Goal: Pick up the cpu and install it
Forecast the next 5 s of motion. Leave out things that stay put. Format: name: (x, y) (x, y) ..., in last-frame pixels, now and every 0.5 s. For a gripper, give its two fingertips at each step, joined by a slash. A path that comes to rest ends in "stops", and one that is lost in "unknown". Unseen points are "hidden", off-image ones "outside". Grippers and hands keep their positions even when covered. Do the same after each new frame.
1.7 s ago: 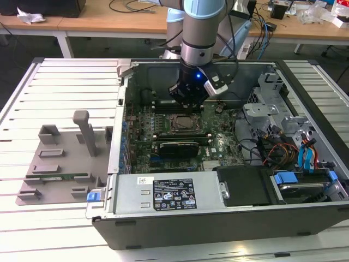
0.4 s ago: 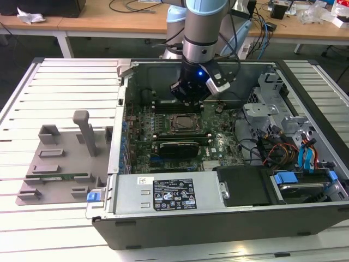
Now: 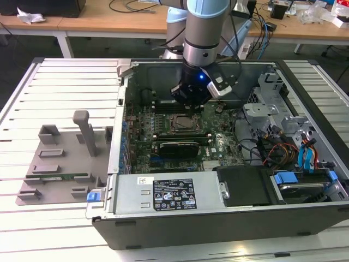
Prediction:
gripper: (190, 114)/(190, 114) (191, 119)/(191, 119) (192, 123)/(191, 123) (193, 119)/(193, 119) (193, 116)/(193, 116) (194, 111)/(194, 111) (195, 107)/(194, 108) (195, 106)/(195, 106) (195, 105)/(195, 105) (195, 103)/(195, 103) (196, 102)/(195, 102)

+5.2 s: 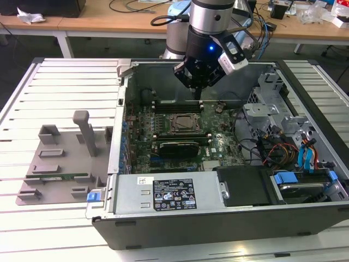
gripper: (196, 102)/(195, 102) (196, 102)/(195, 102) (196, 102)/(196, 103) (196, 105)/(196, 105) (198, 114)/(197, 114) (197, 114)/(197, 114) (198, 119)/(197, 119) (194, 125)/(194, 125) (192, 129)/(191, 129) (189, 129)/(189, 129) (184, 131)/(184, 131)

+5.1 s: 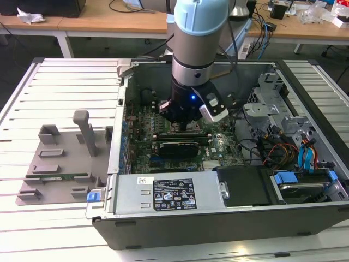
gripper: (183, 131)/(183, 131) (178, 135)/(178, 135) (175, 136)/(174, 136) (172, 135)/(172, 135) (169, 135)/(169, 135) (169, 130)/(169, 130) (171, 123)/(171, 123) (181, 123)/(180, 123) (181, 127)/(181, 127) (180, 130)/(180, 130) (179, 132)/(178, 132)

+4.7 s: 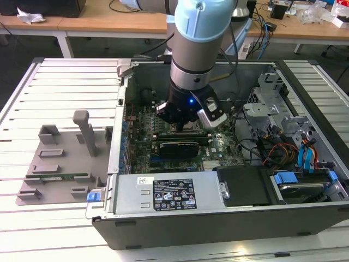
gripper: (180, 131)/(180, 131) (178, 133)/(177, 133) (173, 136)/(173, 136) (171, 135)/(171, 135) (169, 135)/(169, 135) (170, 130)/(170, 130) (175, 127)/(174, 127) (178, 126)/(178, 126) (180, 123)/(180, 123) (187, 119)/(186, 119) (188, 111)/(188, 111)

